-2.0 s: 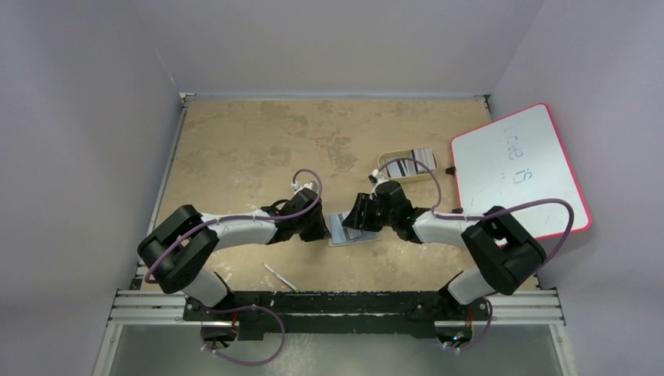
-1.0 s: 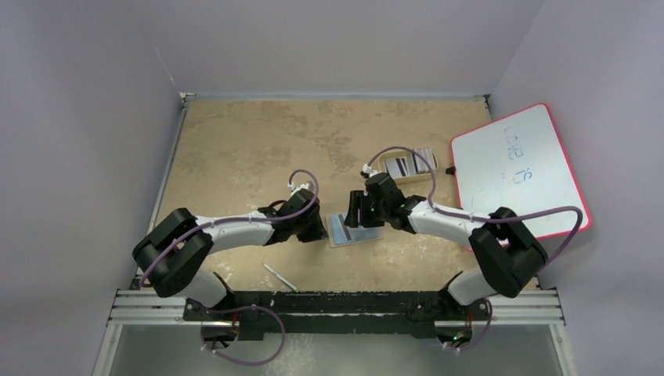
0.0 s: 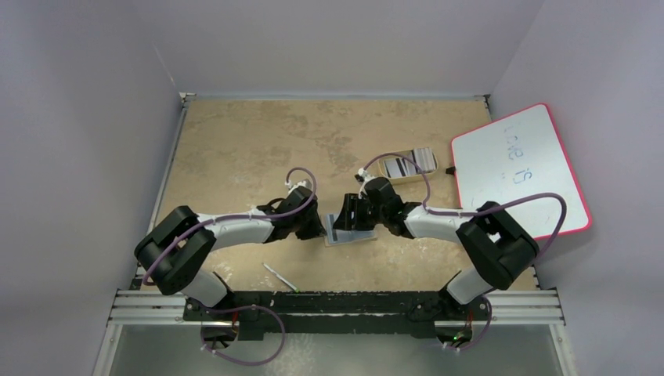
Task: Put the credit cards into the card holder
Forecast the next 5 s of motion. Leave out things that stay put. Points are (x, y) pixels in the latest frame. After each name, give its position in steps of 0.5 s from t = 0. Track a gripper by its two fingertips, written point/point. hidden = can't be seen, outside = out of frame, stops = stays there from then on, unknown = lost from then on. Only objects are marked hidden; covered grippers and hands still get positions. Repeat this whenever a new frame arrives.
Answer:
robot's left gripper: (323, 233)/(325, 232) (312, 225)/(320, 223) (293, 199)/(316, 196) (272, 199)/(297, 200) stops
robot's right gripper: (333, 226)/(345, 226) (337, 211)/(352, 209) (380, 152)/(399, 151) (408, 165)/(426, 162) (413, 163)/(428, 160) (417, 160)/(428, 158) (420, 160)/(425, 159) (415, 162)/(429, 159) (421, 159)/(425, 157) (415, 160)/(429, 157) (415, 161)/(438, 156)

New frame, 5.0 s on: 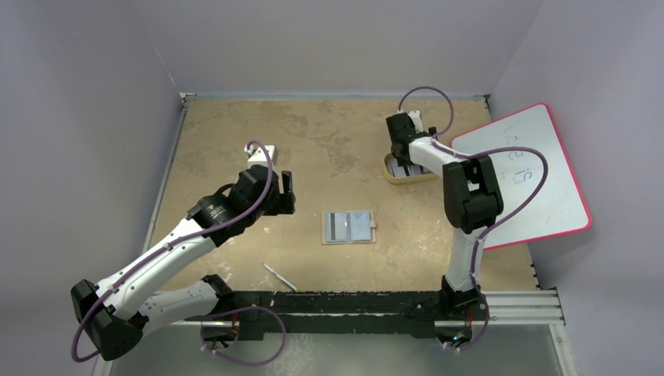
grey card with black stripe: (413, 166) (414, 166) (415, 165) (415, 165) (416, 165) (422, 163) stops
robot's right gripper: (415, 161)/(439, 156) (419, 158)/(433, 156) (423, 154)/(424, 154) (412, 154)/(430, 152) (413, 161)/(440, 158) (420, 157)/(435, 155) (421, 157)/(437, 156) (424, 160)/(441, 158) stops

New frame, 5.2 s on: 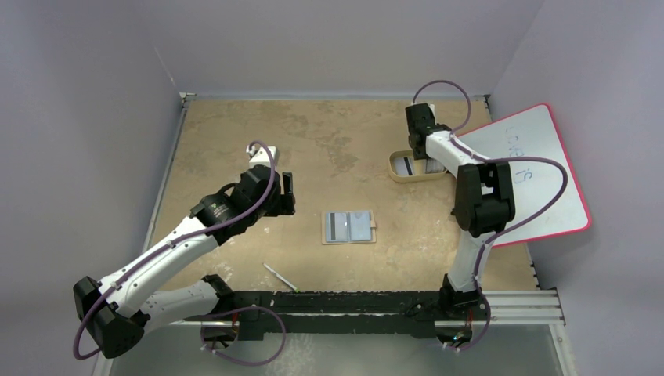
grey card with black stripe: (426, 162) (425, 161) (418, 157) (395, 149) (353, 175) (343, 188) (341, 190) (338, 205) (344, 223) (339, 227) (340, 230)
robot's left gripper: (269, 199)/(293, 199) (269, 199)/(294, 200) (270, 200)/(294, 200) (286, 204)/(307, 204) (319, 178)/(331, 174) (329, 179)/(337, 176) (334, 182)/(335, 182) (335, 197)/(336, 196) (342, 214)/(343, 214) (337, 217)/(338, 216) (335, 222)/(336, 222)
robot's right gripper: (428, 156)/(438, 155) (428, 153)/(430, 153) (423, 153)/(423, 153) (391, 144)/(391, 144) (343, 180)/(343, 180) (345, 181)/(345, 181) (344, 186)/(344, 186) (355, 192)/(366, 193) (363, 214)/(376, 215) (364, 217)/(369, 217) (363, 217)/(369, 216)

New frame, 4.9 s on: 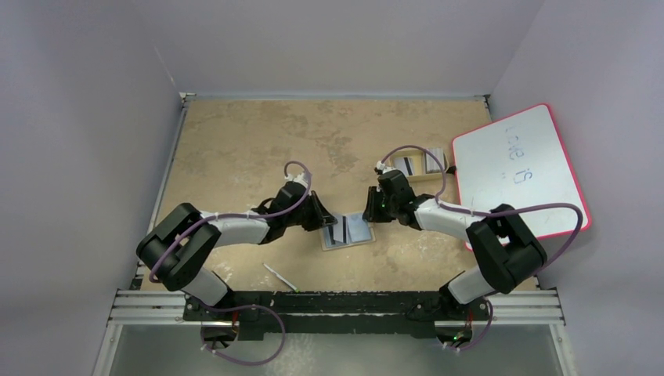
grey card with black stripe: (339, 230) (340, 230) (341, 230) (342, 229) (344, 228) (344, 228) (345, 228) (348, 228) (351, 228) stops
robot's left gripper: (336, 220)/(336, 220) (336, 221)/(336, 221) (335, 222)/(336, 221) (335, 221)/(336, 221) (338, 222)/(340, 221) (332, 220)/(339, 217) (337, 220)/(345, 217) (342, 221)/(350, 218) (340, 223)/(348, 219) (345, 224)/(353, 221) (350, 225)/(357, 222)

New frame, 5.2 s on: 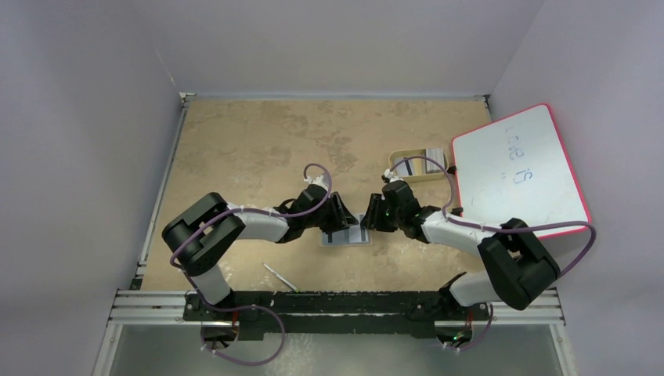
robot's left gripper: (350, 225)/(358, 222) (339, 219)/(348, 216) (326, 225)/(338, 222) (326, 225)/(338, 222) (325, 225)/(337, 222) (332, 223)/(344, 220) (345, 223)/(356, 219) (333, 226)/(345, 222) (331, 224)/(344, 220) (329, 226)/(342, 223) (340, 225)/(352, 221)
robot's right gripper: (361, 223)/(371, 224) (363, 215)/(374, 216) (352, 213)/(361, 213) (352, 218)/(360, 218) (352, 219)/(360, 219) stops

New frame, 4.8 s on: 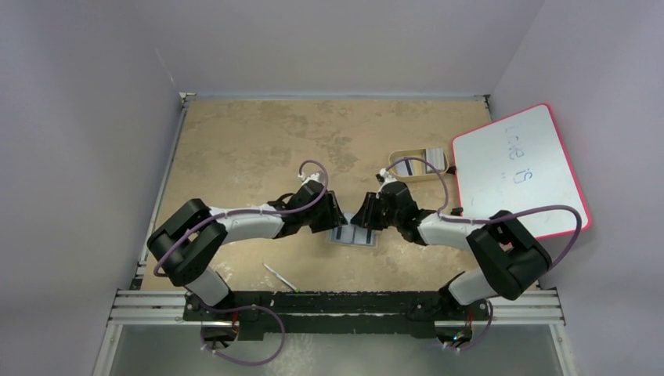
grey card with black stripe: (342, 228) (346, 228) (354, 228) (363, 230) hidden hidden hidden hidden hidden hidden hidden
robot's left gripper: (334, 226)/(347, 222) (342, 226)/(354, 222) (349, 222)/(359, 218) (358, 221)/(367, 217) (363, 228)/(373, 225) (339, 220)/(350, 219) (343, 219)/(353, 219) (333, 222)/(342, 221) (316, 228)/(325, 226) (312, 211)/(321, 209) (314, 213)/(324, 211)
robot's right gripper: (352, 221)/(357, 221) (351, 221)/(356, 222) (360, 217)/(368, 218) (392, 177)/(404, 180) (405, 157)/(422, 158) (419, 167)/(437, 168) (421, 156)/(439, 156) (426, 162)/(438, 161) (431, 159)/(434, 159) (429, 156)/(429, 156) (423, 146)/(423, 146)

